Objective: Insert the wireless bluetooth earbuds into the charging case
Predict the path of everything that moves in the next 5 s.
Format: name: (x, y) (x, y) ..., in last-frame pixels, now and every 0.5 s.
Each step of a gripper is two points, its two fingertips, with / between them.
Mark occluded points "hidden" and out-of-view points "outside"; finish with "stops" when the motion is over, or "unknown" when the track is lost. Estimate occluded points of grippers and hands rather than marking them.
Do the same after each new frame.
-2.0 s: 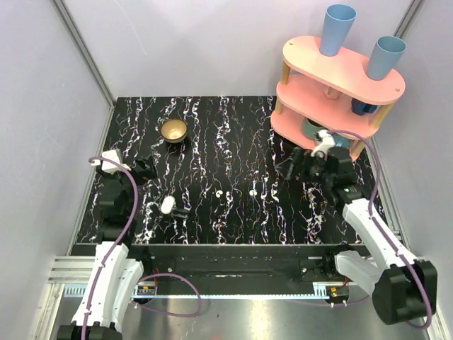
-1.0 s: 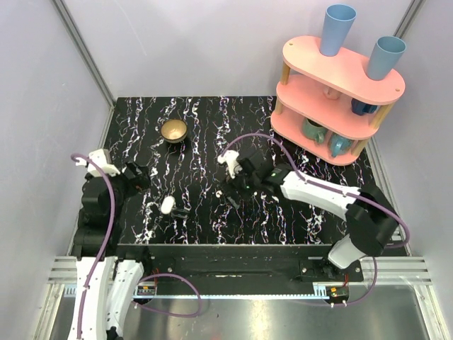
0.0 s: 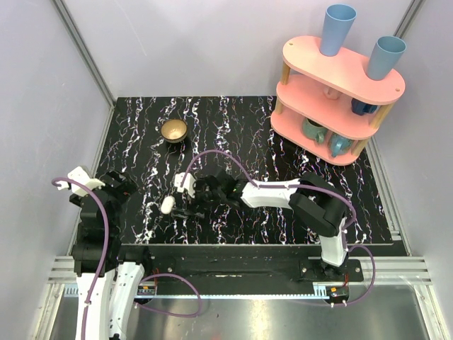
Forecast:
black charging case: (181, 212) (181, 212) (181, 212) (181, 212) (181, 212) (187, 205) (202, 191) (211, 184) (213, 184) stops
left gripper: (130, 174)/(137, 189) (130, 174)/(137, 189) (130, 174)/(137, 189) (130, 174)/(137, 189) (130, 174)/(137, 189) (134, 172)/(142, 187) (170, 175)/(162, 193) (193, 179)/(178, 194) (205, 182)/(196, 191) (217, 183)/(213, 188) (218, 183)/(214, 188)
right gripper: (188, 205)/(202, 216) (184, 206)/(194, 223) (182, 206)/(191, 223) (181, 206)/(189, 221) (181, 207)/(187, 219) (186, 201)/(192, 211) (201, 187)/(204, 196) (209, 181)/(212, 189) (212, 181)/(214, 189) stops

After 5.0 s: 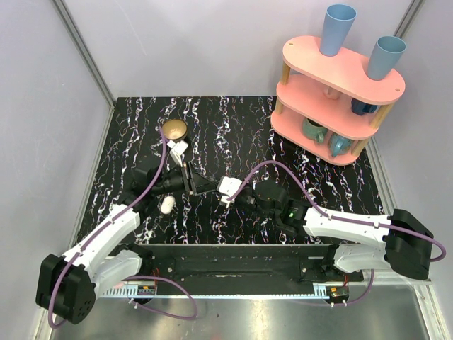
black charging case: (214, 185) (210, 182) (205, 178) (199, 175) (199, 176) (199, 176) (199, 176) (199, 176) (199, 176) (200, 178) (202, 181)
left gripper: (218, 183)/(214, 188) (217, 182)/(212, 187) (216, 180)/(209, 184) (210, 175)/(203, 182) (211, 176)/(204, 183) (211, 176)/(204, 183) (210, 177)/(204, 183) (210, 177)/(204, 183) (210, 177)/(204, 183) (211, 178)/(205, 184) (213, 181)/(207, 187)
right gripper: (213, 181)/(215, 189) (215, 184)/(222, 197) (217, 188)/(231, 207) (222, 163)/(233, 172) (208, 168)/(222, 178) (204, 172)/(217, 181) (201, 173)/(214, 181) (201, 172)/(213, 180) (201, 172)/(211, 179) (204, 172)/(213, 179) (213, 171)/(220, 180)

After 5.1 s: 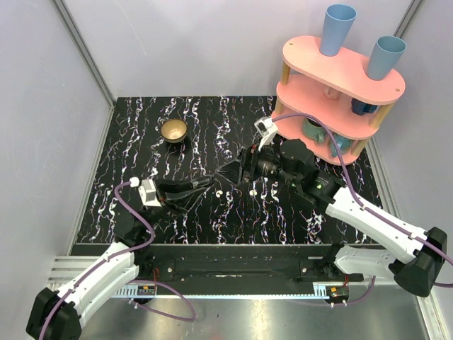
left gripper: (214, 182)/(207, 188) (216, 186)/(210, 191) (217, 188)/(210, 194) (217, 190)/(210, 196) (217, 192)/(210, 198) (217, 192)/(209, 199) (215, 190)/(207, 196) (212, 187)/(204, 194) stops
right gripper: (215, 171)/(222, 180) (216, 182)/(226, 190) (214, 184)/(225, 192) (212, 184)/(223, 192) (210, 183)/(221, 192) (214, 178)/(225, 187) (230, 163)/(240, 176) (249, 162)/(257, 176) (269, 175)/(269, 189) (281, 184)/(277, 199) (279, 188)/(275, 201)

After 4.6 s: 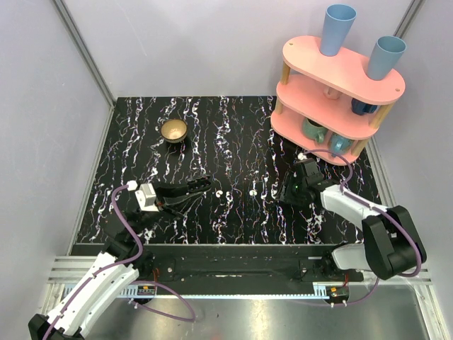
right gripper: (280, 186)/(275, 200) (279, 188)/(274, 202) (278, 189)/(274, 203) (278, 189)/(273, 203) (277, 190)/(272, 203) (276, 191)/(270, 203) (276, 192)/(270, 204) (275, 193)/(270, 205) (273, 193)/(268, 205) stops

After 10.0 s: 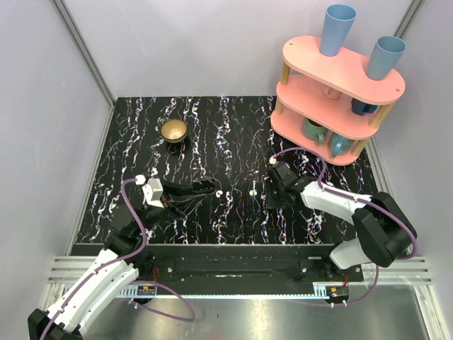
right gripper: (267, 194)/(265, 208) (268, 195)/(266, 209) (268, 196)/(267, 210) (268, 198)/(267, 211) (267, 200)/(264, 212) (270, 203)/(265, 213) (271, 204)/(266, 214) (270, 203)/(266, 213) (268, 202)/(265, 210) stops

